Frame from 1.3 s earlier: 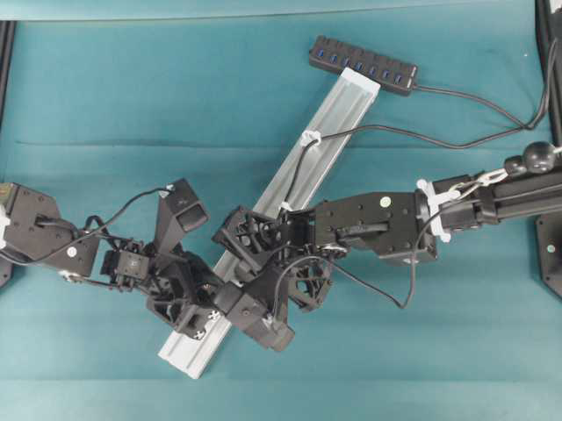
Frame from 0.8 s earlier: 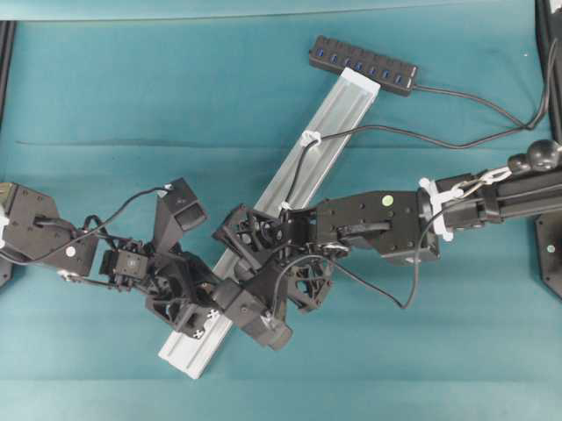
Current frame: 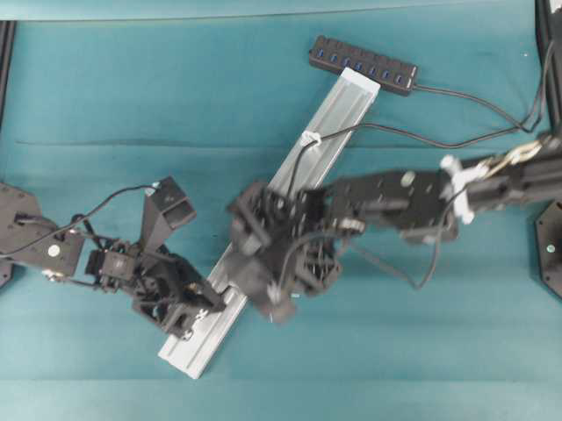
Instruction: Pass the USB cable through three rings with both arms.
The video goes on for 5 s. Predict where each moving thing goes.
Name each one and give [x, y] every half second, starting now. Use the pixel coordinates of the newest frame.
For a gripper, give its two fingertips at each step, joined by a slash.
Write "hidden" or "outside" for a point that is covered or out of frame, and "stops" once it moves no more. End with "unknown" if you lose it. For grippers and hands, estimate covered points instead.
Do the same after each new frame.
black USB cable: [389, 129] [374, 129] [360, 128] [348, 131] [341, 132] stops
robot's left gripper: [224, 299]/[226, 303] [210, 319]/[213, 323] [195, 314]/[198, 318] [171, 324]/[174, 327] [169, 320]/[171, 324] [173, 290]/[189, 325] [186, 269]/[198, 310] [191, 187]/[192, 246] [140, 143]/[133, 214] [97, 125]/[87, 203] [90, 122]/[79, 200]
robot's right gripper: [264, 278]/[228, 237] [270, 262]/[241, 214] [272, 242]/[246, 192] [302, 211]/[286, 157] [317, 211]/[307, 156] [307, 209]/[301, 153] [286, 206]/[288, 149] [284, 179]/[294, 120] [343, 164]/[352, 99] [400, 196]/[400, 131] [412, 213]/[408, 147]

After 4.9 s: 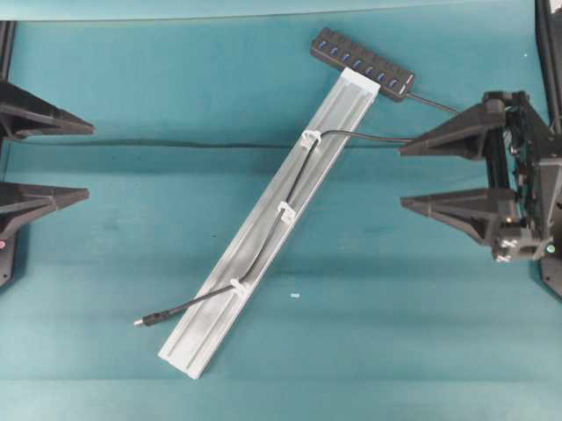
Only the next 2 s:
robot's left gripper: [90, 122]/[79, 200] [92, 126]/[81, 203] [87, 129]/[74, 206] [88, 125]/[78, 199] [63, 106]/[53, 193]
robot's right gripper: [411, 208]/[407, 143] [443, 218]/[432, 150] [468, 220]/[456, 153] [492, 217]/[476, 154] [505, 223]/[487, 159]

